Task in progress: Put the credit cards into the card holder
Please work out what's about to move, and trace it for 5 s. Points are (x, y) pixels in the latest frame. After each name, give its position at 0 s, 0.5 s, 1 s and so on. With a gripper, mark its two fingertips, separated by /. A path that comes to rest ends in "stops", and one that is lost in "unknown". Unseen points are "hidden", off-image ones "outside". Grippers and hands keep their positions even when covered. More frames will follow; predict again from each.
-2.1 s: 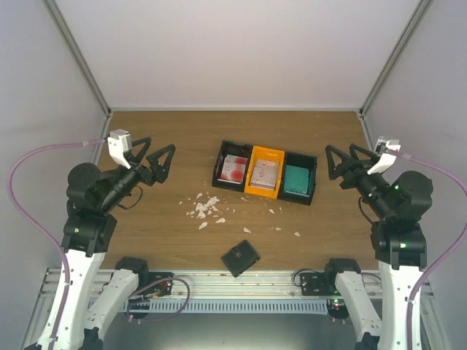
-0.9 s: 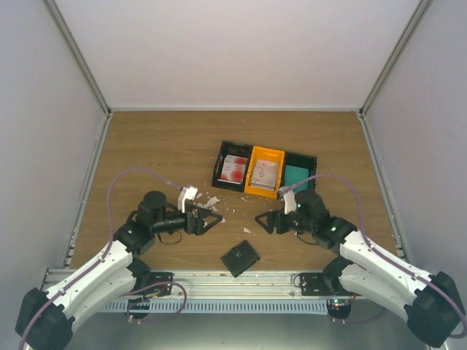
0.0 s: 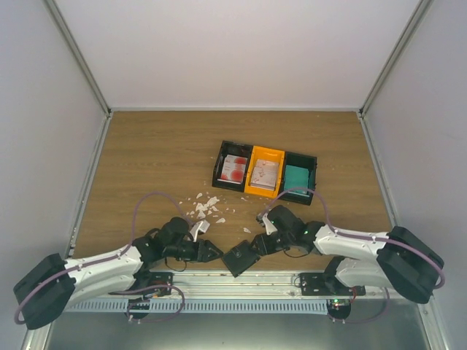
black card holder: (241, 258) (243, 253) (246, 246) (249, 240) (250, 239) (249, 242) (244, 247) (236, 251) (235, 251) (233, 250) (233, 247)
robot's left gripper: (216, 255)/(223, 254) (219, 259)/(224, 259) (221, 256)/(228, 255) (219, 251)/(229, 250) (219, 252)/(230, 250) (222, 253)/(232, 252) (221, 254)/(231, 253) (220, 255)/(229, 252) (222, 254)/(230, 251) (224, 254)/(233, 251) (228, 254)/(231, 253)
robot's right gripper: (249, 248)/(256, 247) (250, 249)/(252, 248) (254, 246)/(254, 246) (262, 233)/(269, 235) (256, 223)/(269, 223) (259, 227)/(272, 225) (254, 243)/(264, 239) (249, 249)/(260, 245) (245, 252)/(251, 250) (242, 251)/(244, 250) (242, 249)/(244, 249)

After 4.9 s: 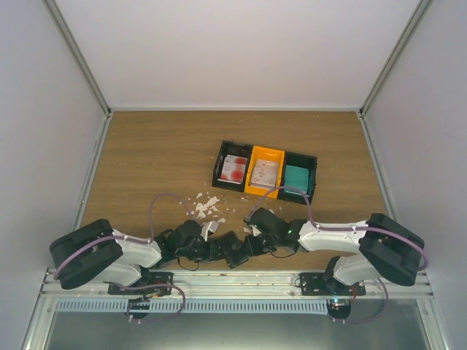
black card holder: (233, 249) (236, 237) (237, 233) (236, 230) (236, 230) (234, 229) (232, 230) (232, 231) (234, 229) (235, 227) (237, 227)
robot's left gripper: (227, 254)/(232, 253) (233, 244)/(234, 244) (234, 237)/(235, 237) (232, 235)/(233, 235) (232, 234)/(233, 234) (231, 233)/(232, 233) (230, 234)/(232, 234) (230, 235)/(232, 235) (230, 233)/(231, 233) (231, 230)/(232, 231) (233, 230)/(234, 230)
robot's right gripper: (242, 250)/(244, 249) (243, 239)/(256, 235) (236, 227)/(249, 222) (246, 225)/(253, 223) (235, 226)/(247, 221) (239, 225)/(245, 223) (239, 225)/(245, 224) (235, 228)/(239, 227) (249, 224)/(249, 224) (249, 223)/(262, 220) (251, 223)/(253, 222)

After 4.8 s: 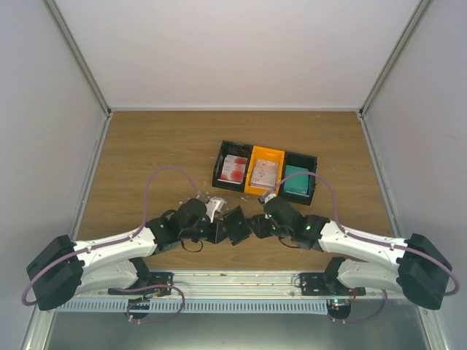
black card holder: (236, 225) (239, 231) (235, 229) (231, 228) (228, 228) (227, 229) (228, 230) stops
robot's left gripper: (233, 229)/(234, 230) (227, 229)/(237, 231) (216, 227)/(232, 228) (213, 225)/(229, 226) (212, 225)/(226, 225) (208, 223)/(218, 223) (210, 227)/(221, 227) (219, 228)/(228, 229) (211, 230)/(222, 230) (212, 234)/(223, 233) (217, 234)/(229, 234)
robot's right gripper: (249, 222)/(257, 220) (253, 227)/(254, 227) (253, 231)/(253, 231) (245, 226)/(246, 226) (245, 225)/(245, 224) (252, 225)/(252, 225) (252, 228)/(262, 226) (244, 219)/(252, 216) (238, 234)/(246, 231) stops

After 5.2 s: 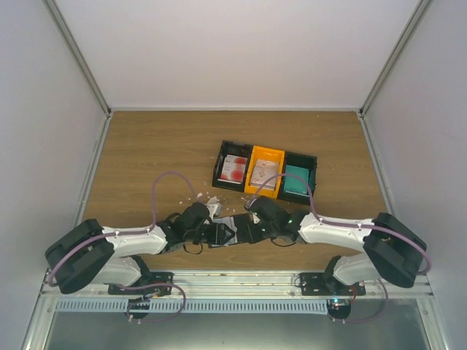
robot's left gripper: (223, 233)/(234, 234) (234, 229)/(244, 233) (239, 229)/(245, 231) (241, 226)/(245, 228) (235, 223)/(240, 224) (245, 218)/(251, 220) (240, 221)/(245, 223) (222, 217)/(231, 218) (223, 219)/(231, 220) (219, 216)/(226, 215) (222, 209)/(229, 208)
robot's right gripper: (241, 234)/(249, 231) (245, 227)/(254, 225) (247, 236)/(255, 233) (247, 236)/(253, 234) (253, 230)/(259, 229) (249, 226)/(255, 225) (251, 229)/(257, 227) (245, 215)/(254, 213) (249, 185)/(261, 180) (250, 194)/(261, 185) (250, 196)/(259, 188)

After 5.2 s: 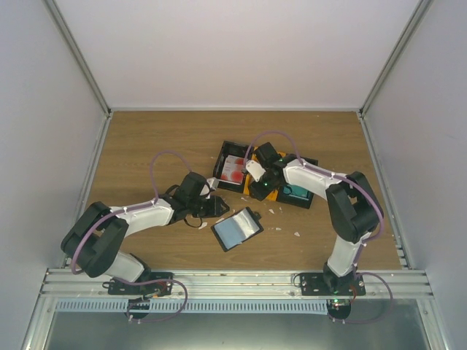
pale pink patterned credit card: hidden (264, 176) (264, 176) (264, 176) (264, 176) (264, 176) (264, 175) (265, 174) (254, 180) (241, 192) (236, 199)
robot's left gripper: (221, 209)/(228, 208) (224, 204)/(230, 203) (224, 193)/(231, 192) (226, 191)/(232, 190) (225, 192)/(232, 192) (225, 193)/(231, 192) (225, 193)/(231, 192) (227, 187)/(235, 186) (223, 187)/(234, 187) (231, 195)/(235, 198) (234, 200)/(234, 201)
robot's right gripper: (251, 196)/(259, 188) (254, 192)/(259, 188) (255, 190)/(258, 187) (254, 191)/(258, 187) (253, 190)/(257, 187) (253, 189)/(257, 186) (255, 185)/(256, 184) (263, 164)/(263, 164) (254, 177)/(254, 177) (243, 183)/(243, 183) (238, 195)/(239, 193)

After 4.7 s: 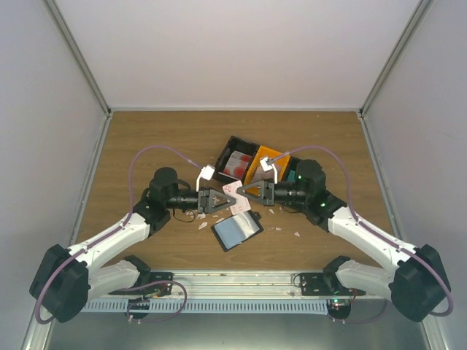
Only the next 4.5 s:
pale pink patterned credit card: (236, 198) (236, 200) (237, 207) (241, 222) (241, 223) (242, 226) (243, 228) (239, 230) (234, 232) (232, 233)
robot's left gripper: (233, 200)/(234, 201) (234, 201)/(234, 201) (221, 197)/(228, 198) (214, 227)/(222, 225) (215, 231)/(221, 229) stops
robot's right gripper: (238, 191)/(238, 191) (242, 199)/(242, 199) (246, 204)/(246, 204) (246, 222)/(246, 222) (245, 220)/(245, 220) (245, 225)/(245, 225) (246, 230)/(246, 230) (242, 230)/(242, 230) (236, 233)/(236, 233) (235, 233)/(239, 234)

